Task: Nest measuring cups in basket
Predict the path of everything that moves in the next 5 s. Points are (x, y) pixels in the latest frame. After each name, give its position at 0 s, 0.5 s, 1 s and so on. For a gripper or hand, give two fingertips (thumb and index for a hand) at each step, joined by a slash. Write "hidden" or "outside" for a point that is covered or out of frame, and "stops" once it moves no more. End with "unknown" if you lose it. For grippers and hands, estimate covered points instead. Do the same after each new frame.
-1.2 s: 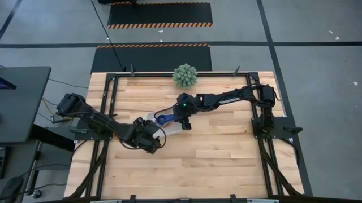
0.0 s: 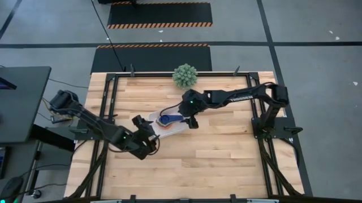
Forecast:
robot's left gripper: (154, 122)/(160, 134) (170, 129)/(171, 141) (170, 126)/(170, 134) (161, 122)/(161, 127) (148, 116)/(149, 118) (142, 113)/(142, 115) (139, 112)/(139, 113) stops
robot's right gripper: (180, 122)/(178, 113) (187, 129)/(186, 119) (196, 126)/(195, 116) (206, 121)/(205, 111) (211, 117)/(210, 106) (215, 115)/(214, 104) (218, 113)/(218, 103) (223, 110)/(223, 101) (226, 110)/(225, 102) (228, 105)/(228, 98) (228, 105)/(228, 98)

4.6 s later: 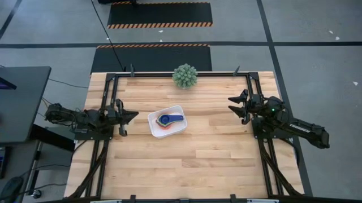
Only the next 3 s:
human hand: outside outside outside outside (1, 180)/(9, 181) (1, 180)/(15, 174) (1, 181)/(13, 175)

